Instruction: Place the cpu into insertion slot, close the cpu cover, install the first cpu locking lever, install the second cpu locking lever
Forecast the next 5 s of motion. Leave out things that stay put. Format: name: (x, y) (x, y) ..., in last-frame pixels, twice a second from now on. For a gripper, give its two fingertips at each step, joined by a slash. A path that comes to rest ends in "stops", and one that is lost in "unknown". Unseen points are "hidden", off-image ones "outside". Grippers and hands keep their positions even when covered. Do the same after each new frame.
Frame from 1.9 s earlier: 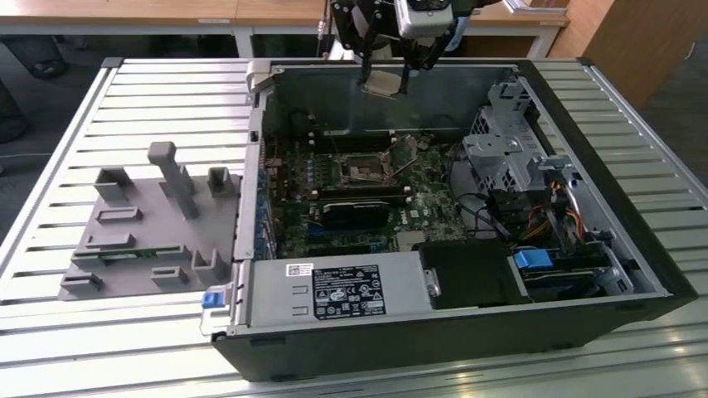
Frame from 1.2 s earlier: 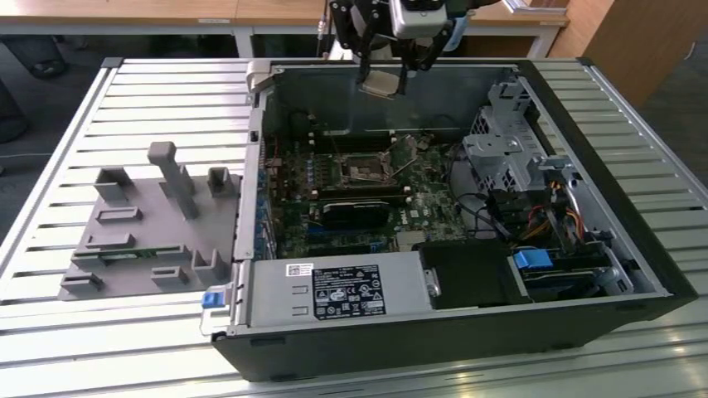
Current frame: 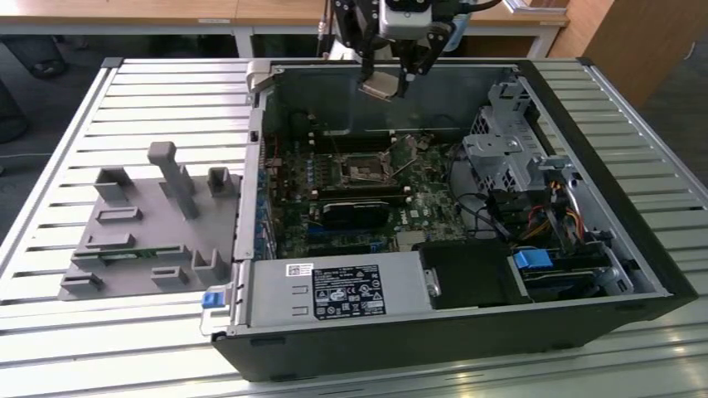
gripper: (400, 113)/(368, 102) (400, 114)/(370, 102) (401, 116)/(371, 103) (401, 117)/(372, 103) (401, 119)/(373, 104) (400, 120)/(374, 104) (400, 122)/(376, 104) (400, 123)/(377, 104) stops

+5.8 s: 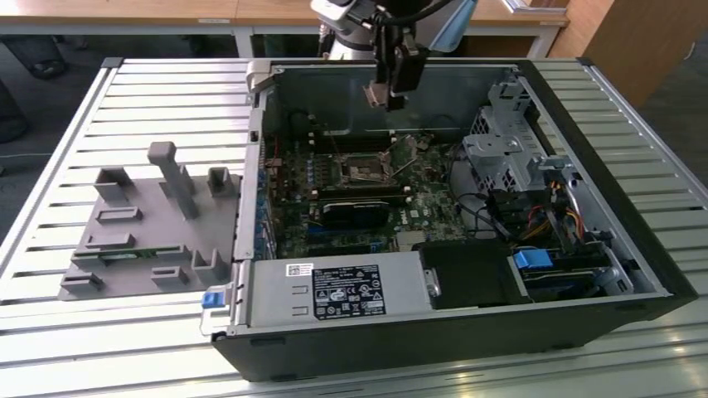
silver square CPU: (382, 94) (382, 94) (382, 97) (382, 101) (381, 105) (381, 111) (380, 115) (379, 118) (377, 122) (376, 125) (375, 128)
gripper: (395, 129)/(384, 107) (394, 131)/(385, 108) (393, 132)/(386, 109) (393, 136)/(386, 113) (392, 139)/(385, 117) (392, 143)/(384, 121) (392, 147)/(384, 125) (391, 150)/(383, 128) (391, 154)/(383, 132) (390, 157)/(382, 135) (389, 159)/(381, 138)

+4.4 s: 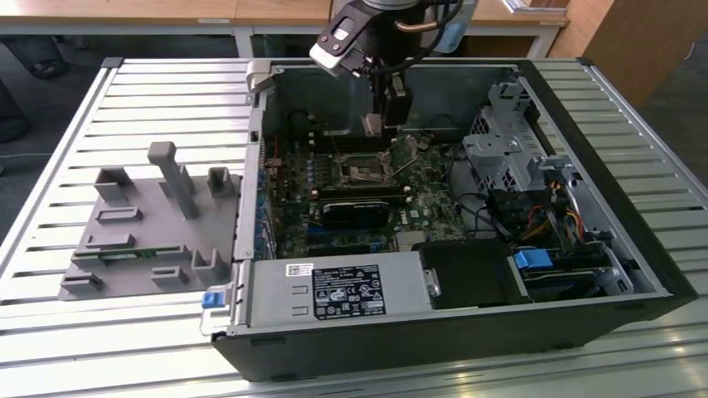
silver square CPU: (376, 125) (375, 128) (374, 130) (373, 133) (371, 135) (370, 138) (370, 140) (369, 143) (368, 146) (367, 149) (367, 152)
gripper: (390, 156)/(382, 134) (390, 159)/(382, 137) (388, 162)/(380, 140) (385, 164)/(378, 143) (384, 166)/(376, 145) (383, 168)/(376, 147) (381, 170)/(374, 149) (380, 172)/(374, 151) (379, 175)/(373, 154) (379, 178)/(373, 157) (379, 181)/(373, 160)

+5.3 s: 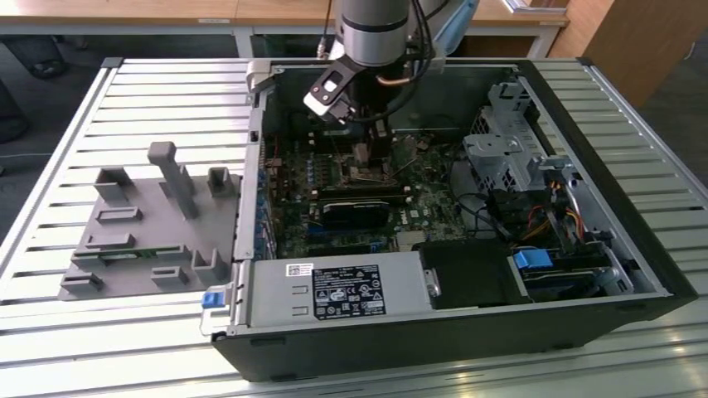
silver square CPU: (367, 154) (367, 156) (366, 158) (366, 160) (366, 163) (365, 165) stops
gripper: (379, 182)/(372, 162) (378, 185)/(372, 164) (377, 186)/(372, 166) (376, 188)/(371, 167) (376, 190)/(371, 170) (375, 193)/(370, 172) stops

